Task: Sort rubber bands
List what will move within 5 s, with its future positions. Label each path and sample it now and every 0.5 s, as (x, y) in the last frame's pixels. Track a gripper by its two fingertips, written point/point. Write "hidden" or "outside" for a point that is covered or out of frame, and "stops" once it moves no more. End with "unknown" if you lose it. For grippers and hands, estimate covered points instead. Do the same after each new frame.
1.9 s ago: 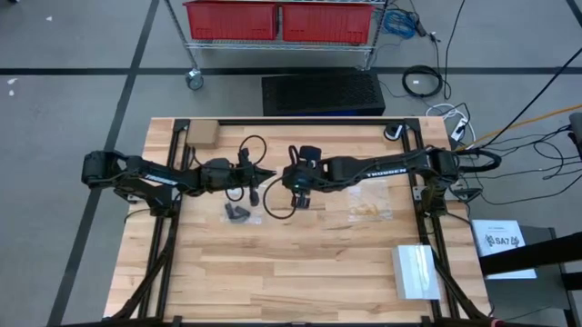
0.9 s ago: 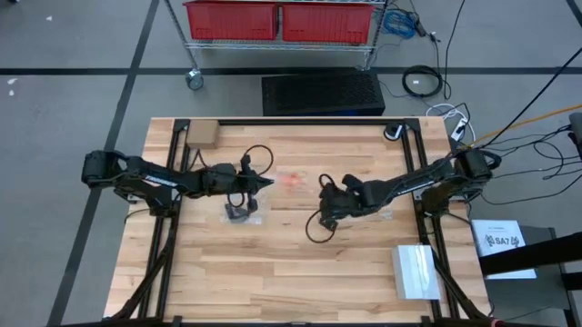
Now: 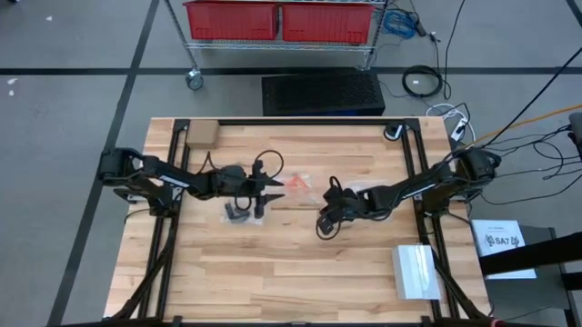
clear bag of orange rubber bands: (297, 190) (297, 194) (293, 190) (292, 189) (290, 188) (290, 186) (288, 185) (287, 185) (285, 185) (283, 184) (280, 184)
robot's left gripper: (283, 185)/(284, 195) (283, 185)/(283, 195) (282, 180)/(282, 190) (280, 173)/(280, 183) stops
robot's right gripper: (320, 211)/(320, 211) (320, 210)/(320, 210) (321, 179)/(321, 179) (318, 193)/(318, 193) (311, 192)/(318, 191) (308, 186)/(309, 185) (306, 188)/(309, 188) (303, 185)/(309, 185) (303, 180)/(303, 180) (300, 182)/(306, 181) (298, 180)/(302, 178)

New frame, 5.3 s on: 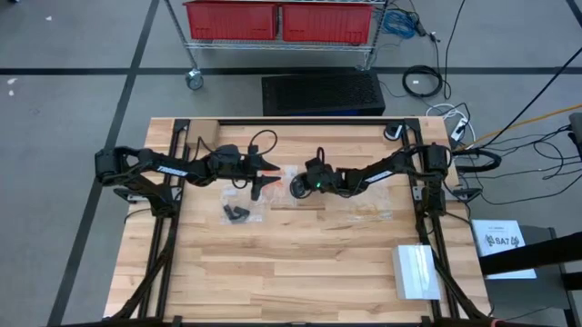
clear bag of orange rubber bands: (278, 184) (277, 184) (277, 184) (279, 187) (287, 192) stops
robot's left gripper: (279, 170)/(280, 179) (279, 168)/(280, 177) (279, 168)/(280, 177) (279, 168)/(280, 177) (280, 170)/(280, 180) (283, 180)/(282, 190) stops
robot's right gripper: (297, 176)/(297, 176) (298, 182)/(301, 181) (294, 183)/(300, 181) (291, 182)/(291, 182) (301, 183)/(301, 183) (303, 191)/(303, 191) (304, 191)/(304, 191) (303, 194)/(303, 194) (291, 185)/(294, 177) (289, 184)/(290, 178) (293, 184)/(294, 184)

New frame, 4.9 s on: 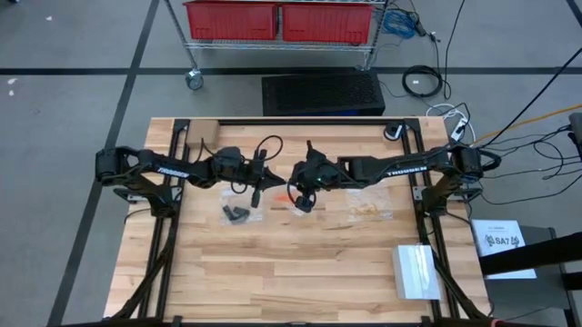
clear bag of orange rubber bands: (289, 195) (290, 196) (293, 196) (293, 196) (291, 198) (289, 201) (298, 202) stops
robot's left gripper: (286, 183)/(286, 183) (286, 182)/(286, 182) (286, 180)/(286, 180) (285, 181)/(285, 181) (285, 174)/(286, 182) (277, 175)/(278, 182) (267, 188)/(267, 189) (250, 189)/(250, 189) (248, 189)/(248, 189) (254, 187)/(254, 187) (246, 189)/(246, 190)
robot's right gripper: (290, 182)/(290, 181) (304, 191)/(304, 190) (319, 198)/(319, 197) (324, 199)/(325, 198) (323, 203)/(327, 194) (306, 205)/(306, 204) (318, 200)/(318, 200) (306, 195)/(306, 195) (301, 196)/(301, 196) stops

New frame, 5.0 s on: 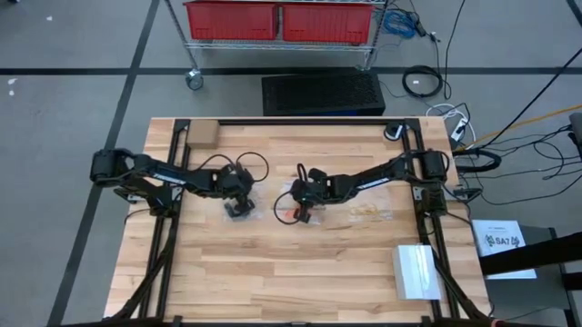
clear bag of tan rubber bands: (369, 201) (369, 201) (369, 201) (365, 202) (358, 204) (351, 205) stops
robot's left gripper: (247, 189)/(247, 190) (255, 187)/(255, 187) (263, 192)/(263, 192) (265, 191)/(265, 191) (266, 188)/(266, 189) (248, 182)/(248, 182) (238, 178)/(238, 179) (234, 180)/(234, 180) (228, 177)/(228, 178) (226, 168)/(226, 168) (223, 163)/(223, 163)
robot's right gripper: (298, 196)/(298, 196) (296, 195)/(296, 195) (354, 188)/(354, 188) (355, 204)/(355, 204) (346, 192)/(346, 192) (345, 204)/(345, 204) (348, 199)/(348, 199) (345, 194)/(345, 194) (353, 180)/(353, 180) (365, 171)/(365, 171) (365, 167)/(365, 167)

